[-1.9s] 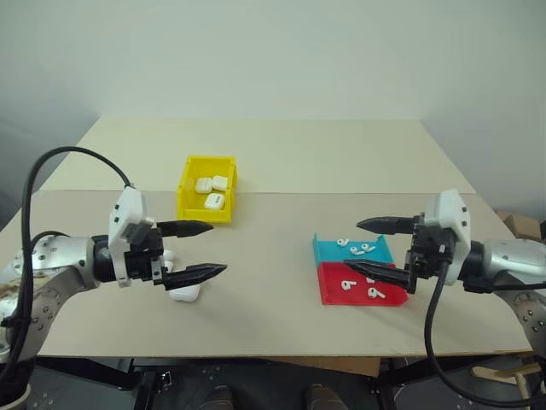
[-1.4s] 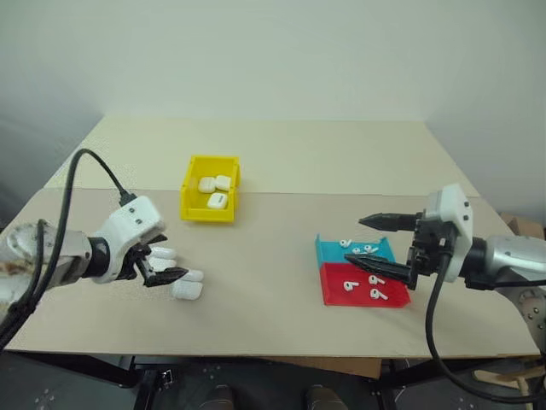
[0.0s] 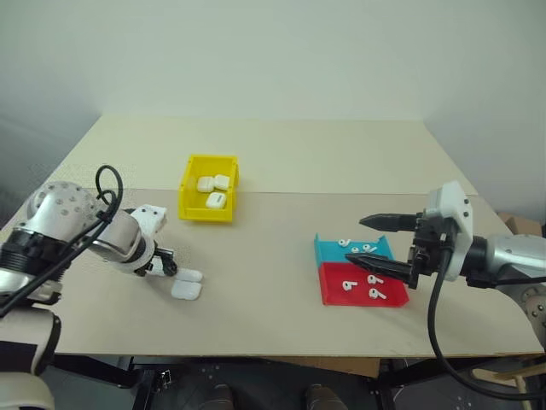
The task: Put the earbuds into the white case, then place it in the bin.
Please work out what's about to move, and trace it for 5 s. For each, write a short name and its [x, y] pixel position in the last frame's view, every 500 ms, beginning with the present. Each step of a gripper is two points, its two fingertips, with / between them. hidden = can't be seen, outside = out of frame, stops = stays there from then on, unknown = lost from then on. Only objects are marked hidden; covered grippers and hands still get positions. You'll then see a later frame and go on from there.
white earbud case: [160, 262] [168, 240] [179, 213] [209, 184] [234, 198] [258, 213] [268, 220] [269, 224] [268, 229] stops
white earbud: [349, 284] [351, 285] [353, 286] [357, 288] [354, 287] [352, 286] [352, 285] [352, 285] [336, 276] [340, 282] [343, 288]
left gripper: [164, 253]/[173, 273] [166, 237]/[185, 252] [172, 215]/[197, 225] [200, 187]/[229, 197] [227, 198]/[252, 219] [253, 209]/[274, 240] [264, 215]/[283, 250] [265, 218]/[284, 253] [265, 223]/[283, 258] stops
right gripper: [359, 222]/[345, 255] [359, 221]/[344, 254] [358, 219]/[343, 252] [357, 215]/[342, 248] [357, 237]/[345, 268] [357, 258]/[348, 288] [354, 272]/[348, 298] [352, 275]/[349, 294] [349, 281]/[347, 289] [352, 281]/[350, 286] [354, 271]/[353, 290]

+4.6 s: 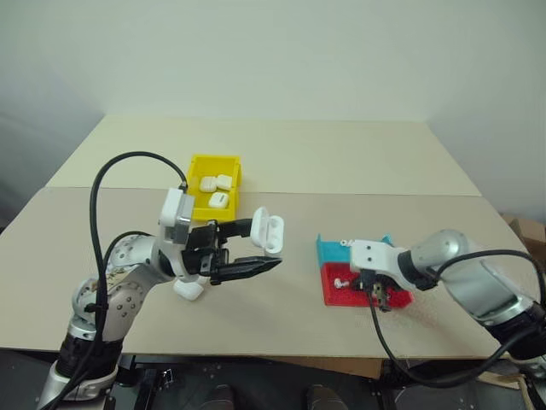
white earbud case: [267, 231] [268, 231] [268, 232] [267, 234] [265, 235] [272, 230] [285, 222] [291, 222] [290, 221] [287, 220] [284, 219]
white earbud: [341, 284] [343, 289] [343, 289] [343, 289] [342, 289] [336, 235] [319, 191] [293, 196] [295, 200] [295, 207] [329, 260]
left gripper: [264, 225]/[282, 261] [264, 225]/[282, 261] [264, 225]/[282, 261] [264, 226]/[282, 263] [262, 227]/[280, 264] [268, 223]/[285, 260] [282, 216]/[297, 251] [287, 216]/[302, 251] [287, 215]/[301, 249] [284, 214]/[299, 247] [281, 213]/[296, 246]
right gripper: [352, 280]/[351, 286] [355, 268]/[353, 291] [347, 272]/[346, 296] [341, 278]/[339, 301] [339, 285]/[337, 292] [337, 228]/[332, 236] [323, 183]/[313, 192] [298, 189]/[287, 198] [300, 193]/[290, 200] [298, 196]/[288, 209] [304, 198]/[292, 217]

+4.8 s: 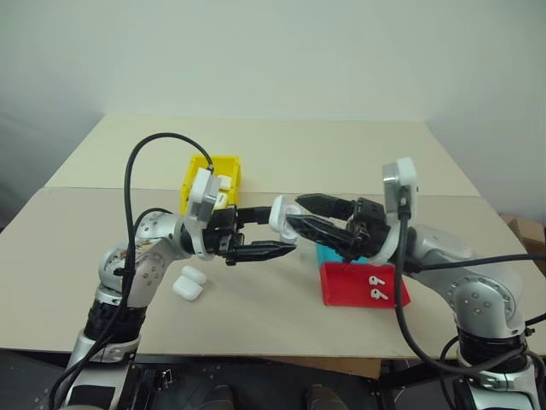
white earbud case: [285, 220] [282, 218] [276, 226] [270, 234] [272, 236] [270, 238] [270, 238] [270, 237] [278, 222] [286, 211] [288, 211]
white earbud: [294, 213] [381, 331] [366, 322] [352, 312] stops
white earbud: [378, 294] [381, 296] [381, 296] [381, 296] [379, 295] [379, 295] [371, 283] [361, 269] [338, 203] [306, 179] [293, 193]
left gripper: [282, 214]/[297, 247] [278, 212]/[293, 245] [273, 220]/[288, 254] [268, 228]/[282, 262] [269, 229]/[284, 264] [267, 231]/[283, 267] [266, 231]/[282, 267] [266, 230]/[282, 267] [275, 216]/[291, 251] [283, 206]/[298, 239] [285, 206]/[299, 238]
right gripper: [295, 199]/[285, 218] [317, 196]/[304, 216] [340, 237]/[330, 263] [364, 278]/[357, 309] [381, 282]/[376, 302] [381, 288]/[378, 302] [373, 277]/[369, 290] [363, 263]/[359, 274] [342, 196]/[333, 205] [312, 172]/[301, 182] [299, 185]/[287, 197]

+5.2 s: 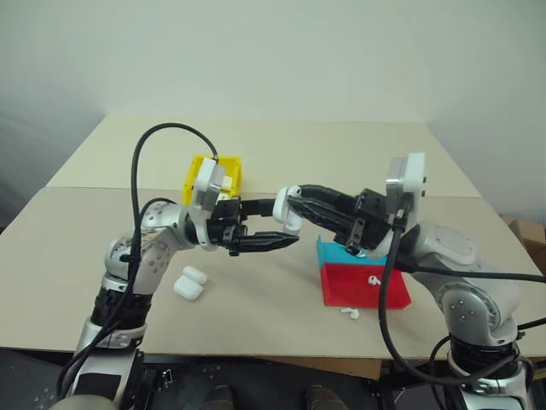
white earbud case: [288, 211] [283, 210] [276, 209] [274, 211] [269, 211] [268, 213] [267, 214] [266, 214] [266, 215] [267, 216] [282, 204]
white earbud: [293, 195] [290, 199] [283, 202] [279, 202] [275, 203] [273, 204] [272, 205] [272, 205] [271, 207] [273, 208] [288, 196]
white earbud: [361, 254] [360, 253] [359, 253] [361, 253] [359, 252] [356, 251] [355, 250] [353, 249] [352, 249] [345, 244] [339, 181]
left gripper: [285, 206]/[299, 238] [280, 205]/[295, 237] [274, 204]/[290, 236] [270, 206]/[289, 237] [267, 207]/[286, 237] [265, 208]/[284, 239] [264, 209]/[283, 239] [264, 210]/[282, 240] [264, 211]/[282, 242] [264, 212]/[283, 243] [278, 200]/[296, 230]
right gripper: [299, 186]/[287, 199] [324, 191]/[314, 213] [356, 196]/[346, 227] [355, 231]/[355, 248] [356, 244]/[357, 255] [354, 244]/[354, 254] [353, 244]/[353, 255] [352, 244]/[352, 255] [350, 245]/[350, 254] [346, 238]/[344, 248] [344, 172]/[334, 182]

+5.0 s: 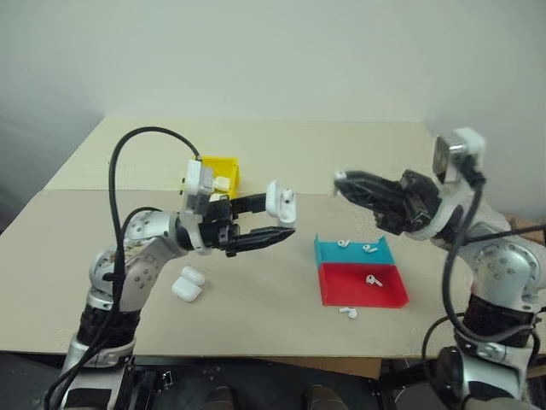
white earbud case: [282, 204] [288, 200] [287, 200] [287, 201] [288, 203] [287, 201] [290, 200] [310, 201] [313, 203] [276, 163] hidden
white earbud: [288, 196] [293, 191] [293, 192] [293, 194] [293, 195] [293, 193] [297, 193] [314, 196] hidden hidden hidden
white earbud: [339, 181] [293, 205] [291, 206] [292, 208] [292, 210] [292, 208] [296, 208] [316, 209] hidden hidden hidden
left gripper: [278, 200]/[296, 230] [285, 196]/[302, 225] [284, 196]/[301, 225] [285, 197]/[301, 227] [285, 198]/[302, 228] [284, 197]/[301, 226] [288, 196]/[304, 225] [306, 198]/[322, 224] [308, 195]/[324, 220] [265, 159]/[289, 176] [221, 154]/[249, 160]
right gripper: [344, 172]/[334, 182] [299, 191]/[288, 201] [299, 191]/[288, 201] [297, 193]/[286, 204] [297, 195]/[287, 213] [301, 194]/[292, 224] [305, 195]/[299, 229] [299, 182]/[297, 191] [295, 194]/[293, 197] [322, 165]/[321, 169] [325, 177]/[324, 180]

